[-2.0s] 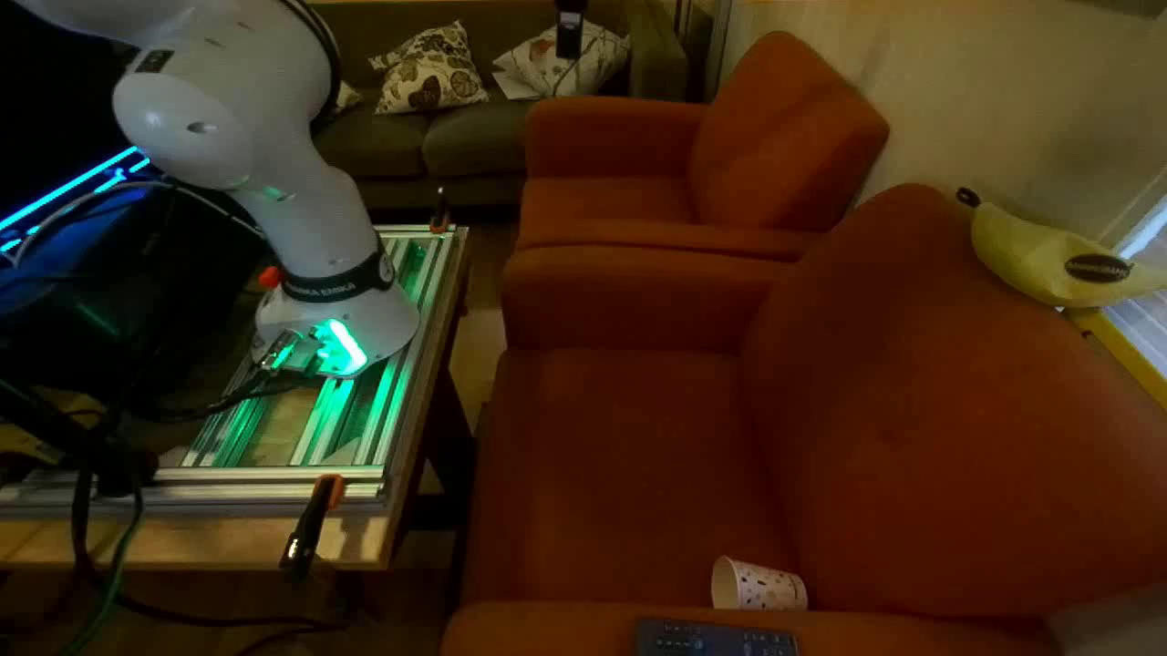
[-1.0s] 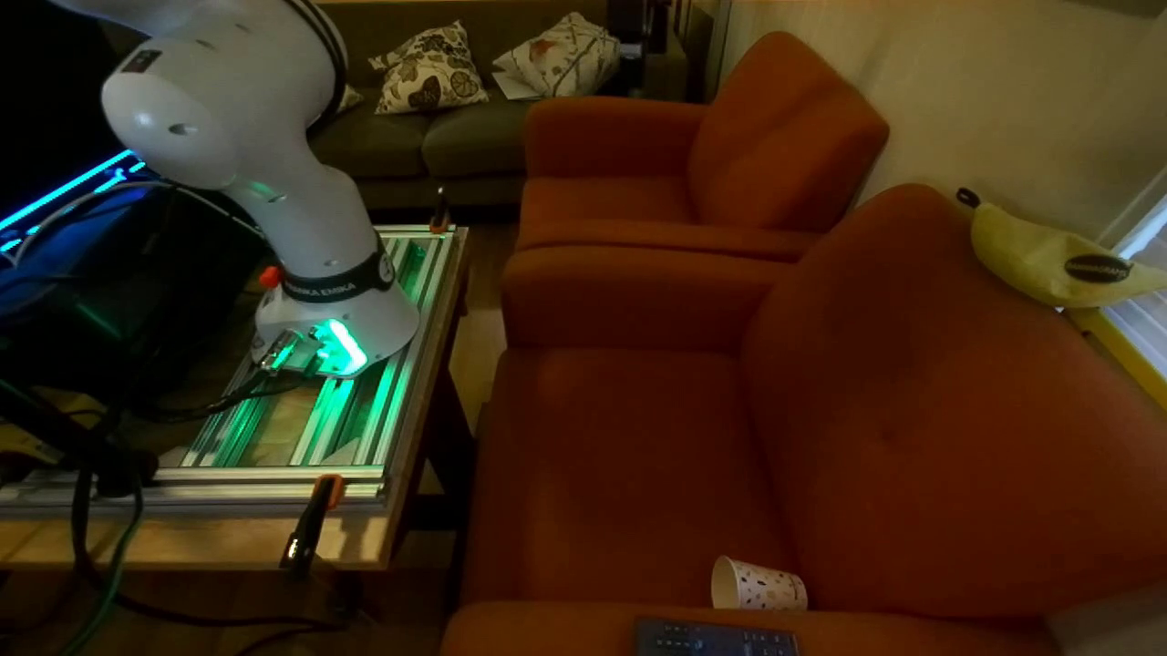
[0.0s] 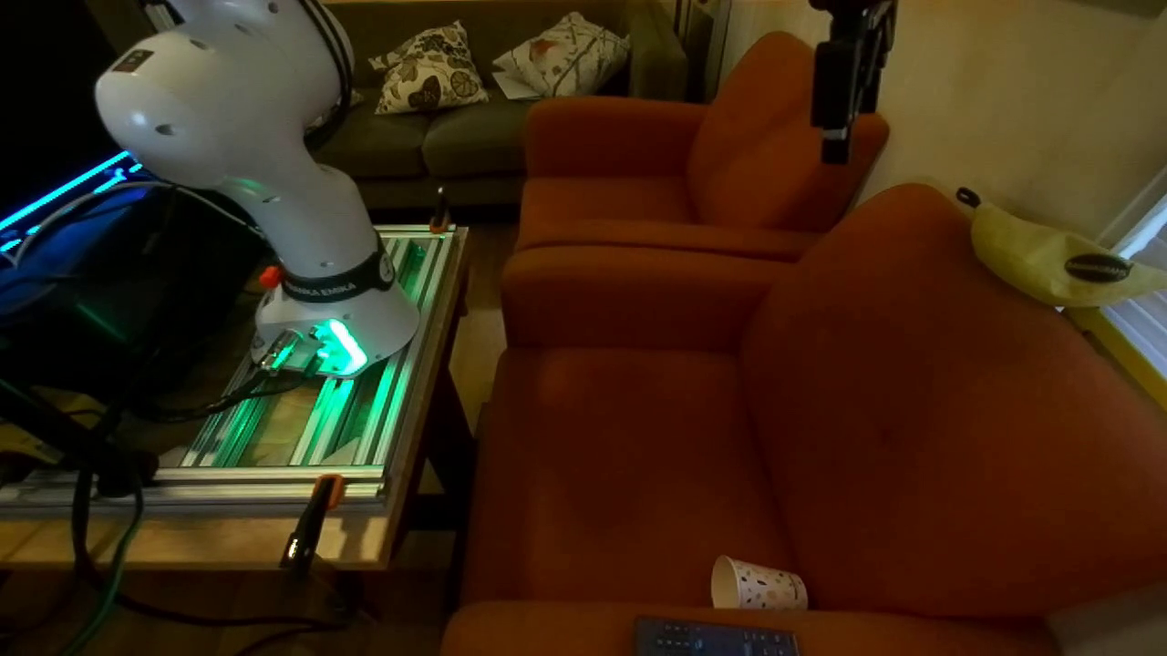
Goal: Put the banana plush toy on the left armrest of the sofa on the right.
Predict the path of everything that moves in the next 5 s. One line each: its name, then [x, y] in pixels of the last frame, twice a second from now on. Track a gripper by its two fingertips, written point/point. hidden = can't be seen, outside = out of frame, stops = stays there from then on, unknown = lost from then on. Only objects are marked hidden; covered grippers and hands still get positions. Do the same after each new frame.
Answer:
gripper: [839, 161]/[865, 115] [865, 174]/[886, 129] [873, 178]/[896, 132] [930, 200]/[952, 144] [981, 218]/[993, 158] [1003, 235]/[1006, 177] [1003, 248]/[1002, 193] [1014, 260]/[1008, 205] [1024, 266]/[1016, 211] [1022, 271]/[1015, 230] [1024, 256]/[1021, 240]

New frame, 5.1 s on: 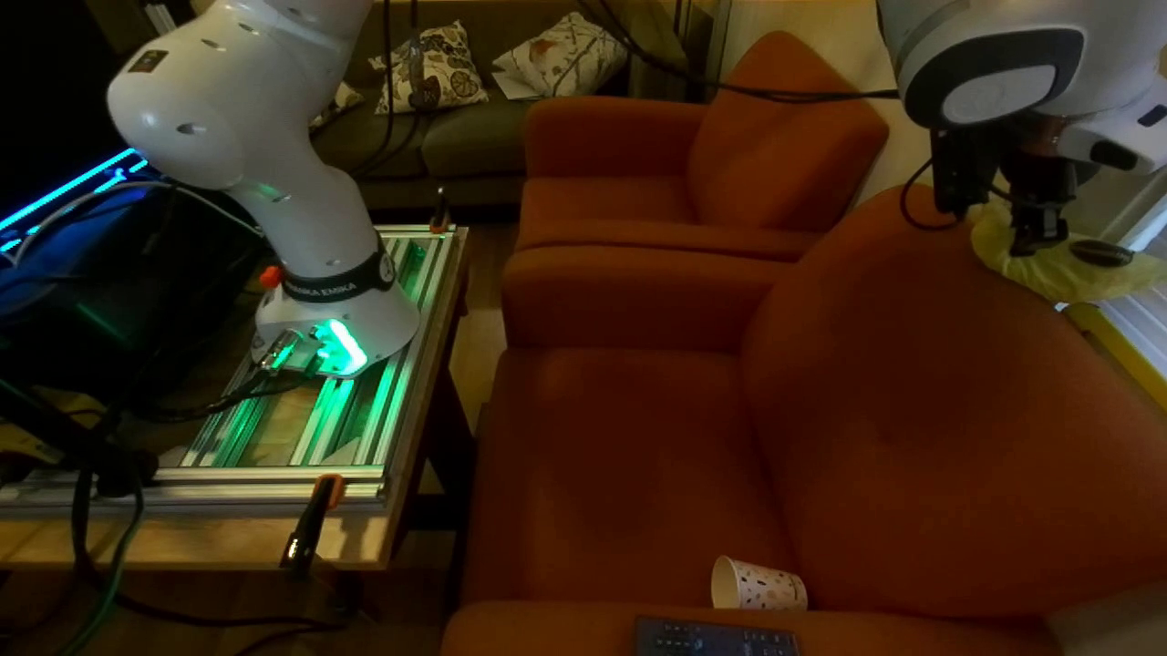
yellow banana plush toy: [1056, 257] [1011, 245] [950, 227] [888, 218] [831, 217] [824, 213] [822, 215] [807, 214] [791, 213] [781, 219] [771, 225]
gripper: [1023, 254]/[1020, 239] [980, 239]/[978, 228] [923, 216]/[921, 205] [866, 205]/[863, 195] [815, 208]/[812, 199] [810, 205]/[807, 196] [808, 207]/[805, 197] [790, 213]/[786, 204] [782, 210]/[776, 202] [768, 208]/[761, 201] [766, 224]/[759, 217]

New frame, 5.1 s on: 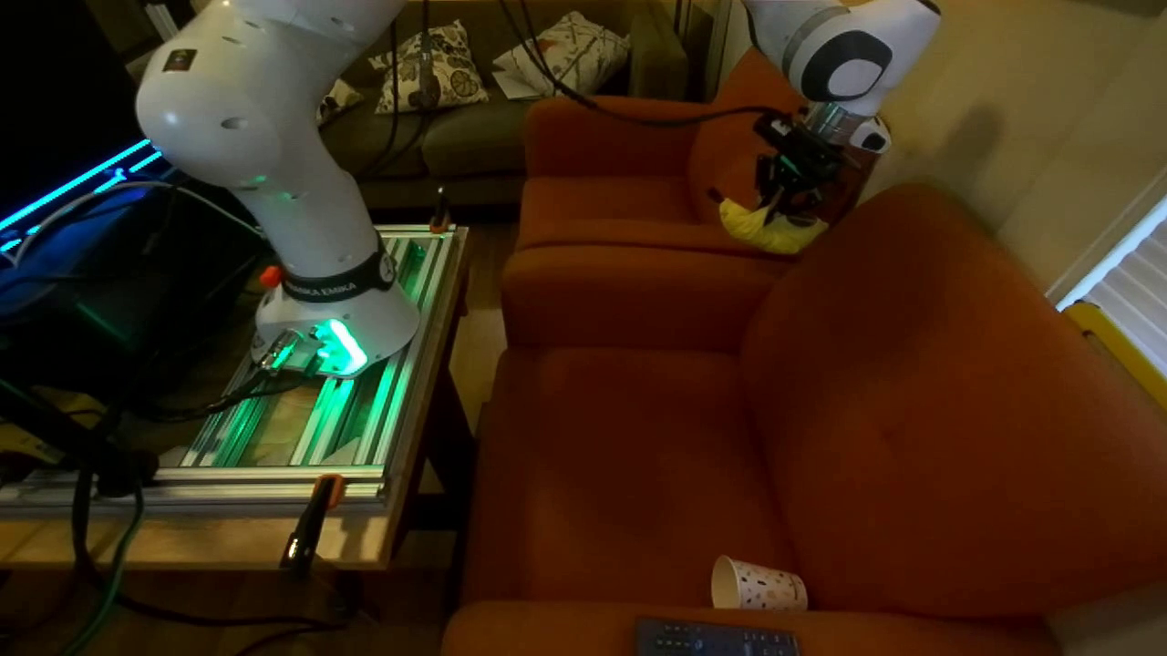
yellow banana plush toy: [770, 226] [769, 234] [767, 237] [758, 239] [755, 242] [752, 247] [754, 249] [757, 250] [760, 248] [750, 258] [749, 259]
gripper: [766, 226]/[759, 219] [769, 235]/[762, 229] [766, 239]/[758, 233] [757, 239]/[750, 233] [754, 241]/[746, 234] [751, 246]/[744, 239] [751, 250]/[744, 243] [756, 248]/[749, 242] [760, 248]/[753, 242] [769, 249]/[750, 232] [785, 247]/[750, 217]

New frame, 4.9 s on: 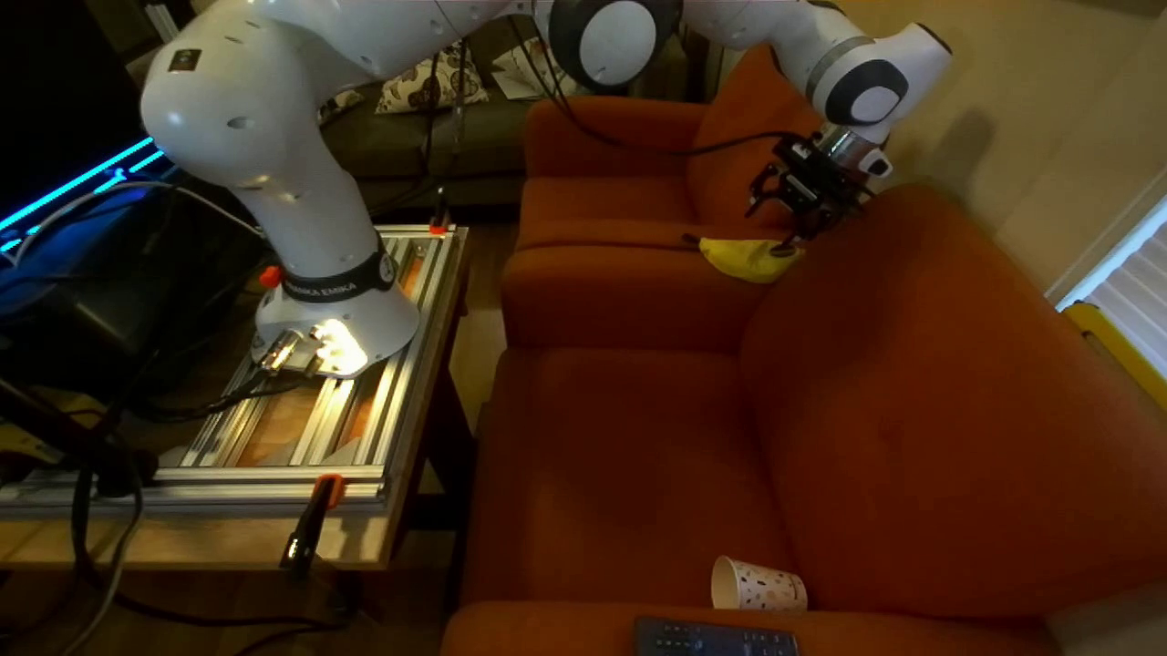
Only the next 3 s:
gripper: [782, 248]/[750, 221] [784, 240]/[749, 209] [792, 220]/[759, 187] [818, 190]/[786, 157] [856, 164]/[822, 134] [882, 147]/[847, 118] [894, 135]/[857, 108]

